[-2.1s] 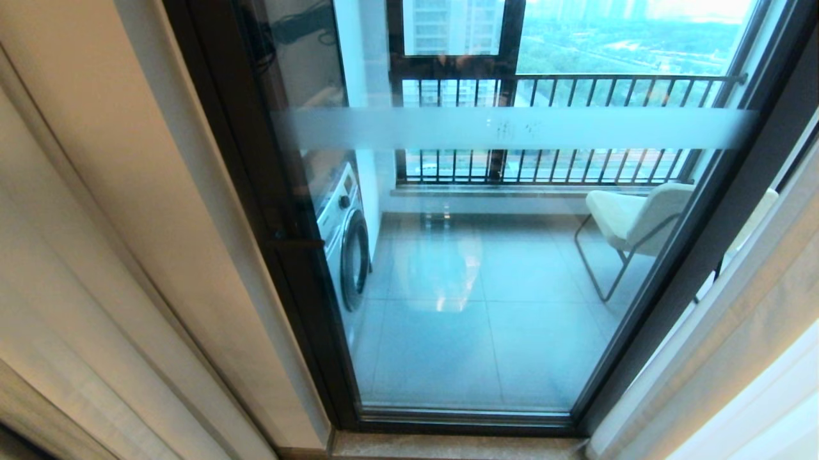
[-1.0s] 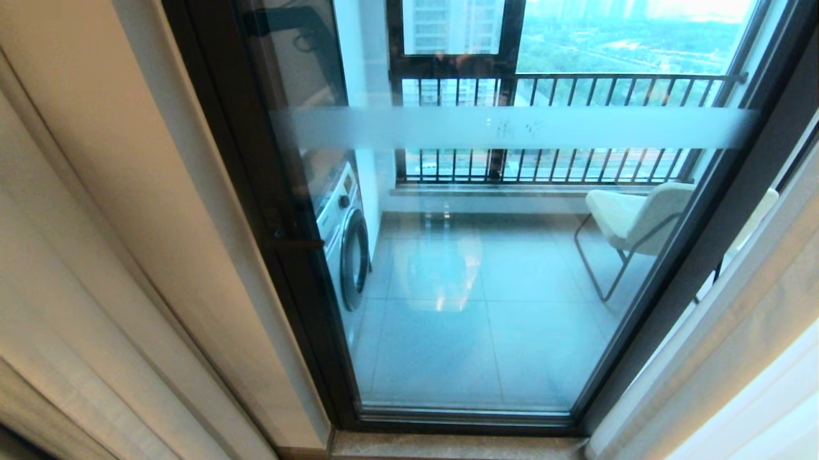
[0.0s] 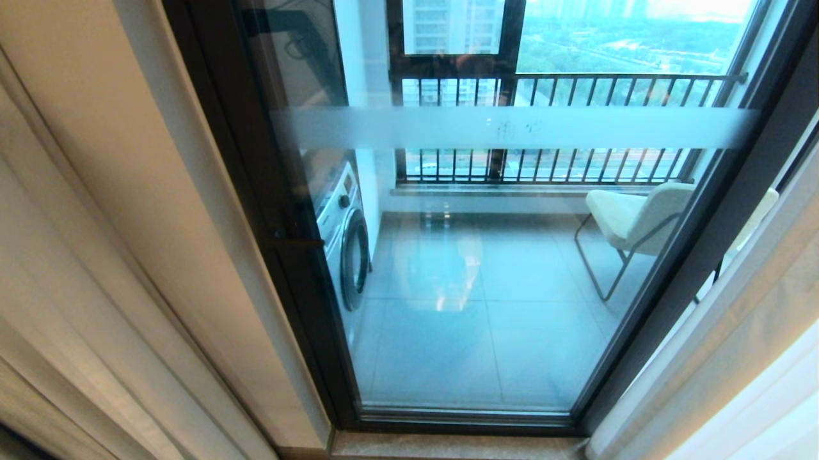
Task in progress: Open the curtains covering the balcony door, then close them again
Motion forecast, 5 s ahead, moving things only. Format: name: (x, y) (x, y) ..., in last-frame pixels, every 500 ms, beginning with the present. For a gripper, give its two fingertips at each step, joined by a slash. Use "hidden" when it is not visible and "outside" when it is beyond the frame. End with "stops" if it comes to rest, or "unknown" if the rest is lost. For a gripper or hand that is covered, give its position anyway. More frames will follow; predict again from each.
sheer white curtain with beige edge: (83, 313) (83, 313) (83, 313) (85, 313) (87, 310) (99, 301) (112, 287) (125, 272) (136, 261) (141, 259) (144, 258)
left gripper: outside outside outside outside outside outside outside outside (121, 39)/(117, 34) (137, 37)/(133, 31) (138, 35)/(134, 30)

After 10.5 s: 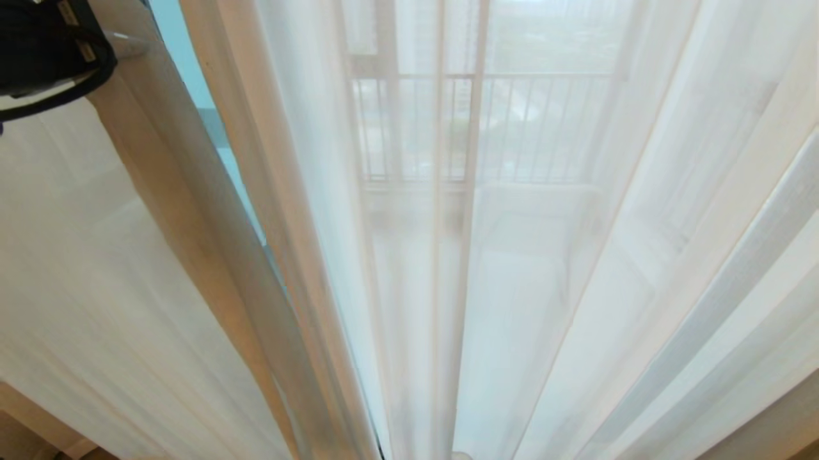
sheer white curtain with beige edge: (141, 249) (141, 247) (141, 245) (144, 242) (159, 238) (174, 235) (162, 238) (143, 244) (177, 232) (229, 228) (266, 227)

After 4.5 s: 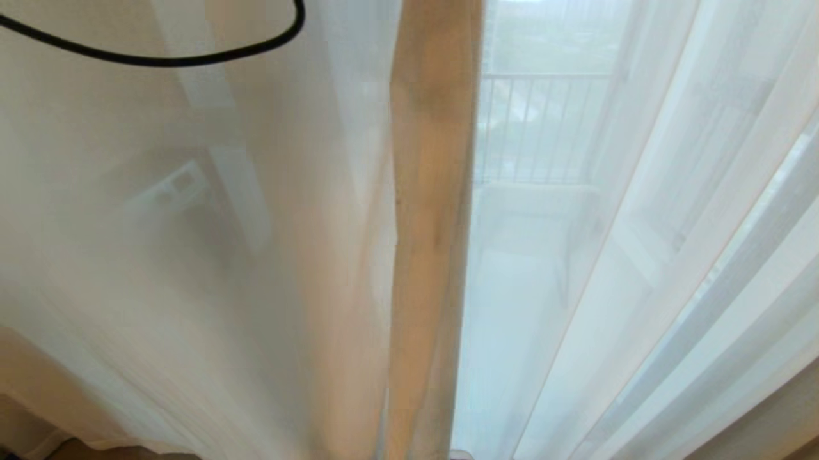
sheer white curtain with beige edge: (233, 227) (267, 228) (279, 229) (268, 230) (250, 230) (234, 232) (218, 235) (190, 240) (157, 246) (128, 253) (120, 254)
left gripper: outside outside (578, 46)/(571, 41) (537, 54)/(529, 49) (481, 65)/(473, 60) (453, 64)/(445, 59) (437, 59)/(427, 53) (353, 86)/(331, 76) outside outside outside

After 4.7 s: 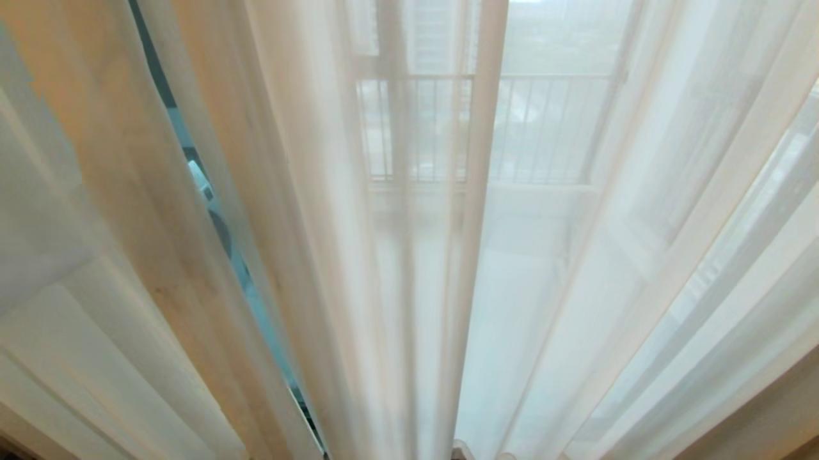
sheer white curtain with beige edge: (118, 256) (121, 253) (125, 251) (128, 249) stops
left gripper: outside outside outside (18, 404)/(5, 400) (51, 418)/(32, 418) (82, 433)/(57, 437) (84, 447)/(61, 454) outside outside outside outside

